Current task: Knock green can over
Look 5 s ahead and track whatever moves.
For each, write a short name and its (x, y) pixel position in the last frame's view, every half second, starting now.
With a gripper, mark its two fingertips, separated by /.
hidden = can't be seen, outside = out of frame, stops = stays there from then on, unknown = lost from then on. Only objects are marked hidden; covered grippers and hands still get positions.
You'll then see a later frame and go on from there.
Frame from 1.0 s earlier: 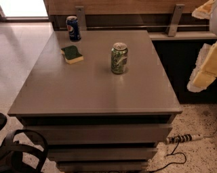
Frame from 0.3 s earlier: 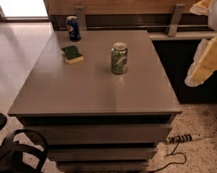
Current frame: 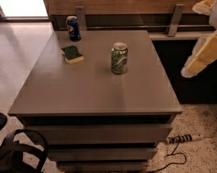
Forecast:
robot gripper: (184, 74)/(194, 8) (163, 67)/(179, 16) (140, 62)/(159, 24) (132, 61)/(151, 27) (127, 62)/(146, 30) (123, 64)/(142, 36) (120, 67)/(139, 42) (115, 66)/(131, 44) (113, 60)/(123, 48) (113, 59)/(121, 49) (112, 59)/(120, 49)

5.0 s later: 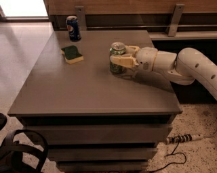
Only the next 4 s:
green can: (118, 58) (121, 56) (125, 53) (129, 56) (133, 59) (131, 63) (125, 68) stops
robot gripper: (112, 59)/(120, 49) (115, 57)/(123, 46) (118, 55)/(126, 44) (121, 59)/(128, 47) (124, 64)/(130, 51) (122, 69)/(127, 56) (117, 76)/(122, 62) stops

